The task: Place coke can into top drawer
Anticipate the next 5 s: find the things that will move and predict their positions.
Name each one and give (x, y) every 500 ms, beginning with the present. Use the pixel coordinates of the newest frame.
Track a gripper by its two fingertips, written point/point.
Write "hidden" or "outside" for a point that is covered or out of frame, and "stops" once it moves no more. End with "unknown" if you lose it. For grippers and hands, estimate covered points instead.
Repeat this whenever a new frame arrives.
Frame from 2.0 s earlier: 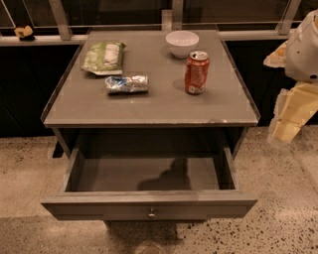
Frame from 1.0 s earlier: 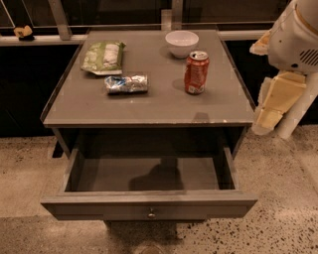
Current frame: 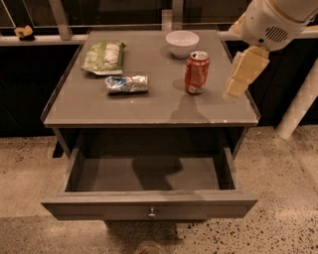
robot gripper: (229, 99)/(229, 84) (222, 91)/(222, 77) (206, 86)/(206, 72) (203, 85)/(204, 72) (197, 84)/(198, 71) (193, 83)/(194, 70) (190, 83)/(192, 70) (191, 84)/(192, 71) (191, 85)/(192, 71) (191, 82)/(193, 70) (191, 78)/(193, 70)

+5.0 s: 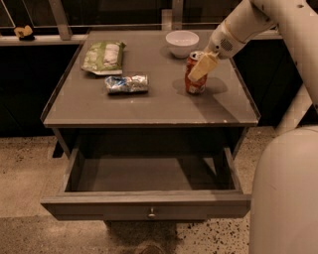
red coke can: (197, 73) (196, 73) (196, 73) (197, 75) (202, 79) (210, 90) (217, 102) (218, 108) (219, 109) (226, 120) (228, 127)
robot gripper: (191, 78)/(193, 70) (191, 78)/(193, 70) (191, 77)/(192, 70) (193, 80)/(194, 72) (197, 85)/(198, 77) (205, 97)/(205, 87) (212, 110)/(212, 99) (215, 118)/(214, 107) (216, 120)/(215, 108) (222, 132)/(221, 119) (224, 141)/(222, 127)

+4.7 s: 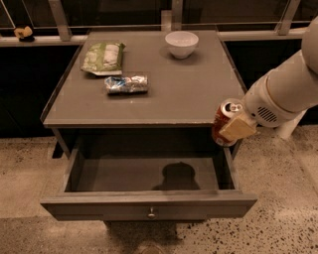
red coke can: (228, 123) (228, 130) (227, 136) (224, 143) (220, 148) (218, 151) (209, 157) (199, 165) (190, 176) (188, 179) (187, 180)
robot gripper: (224, 135)/(223, 122) (223, 143)/(222, 130) (223, 149)/(221, 136) (221, 153)/(219, 141) (217, 158)/(215, 145) (215, 160)/(213, 148) (207, 166)/(205, 154) (197, 175)/(196, 163) (189, 186)/(188, 173) (187, 189)/(186, 176) (186, 190)/(185, 177)

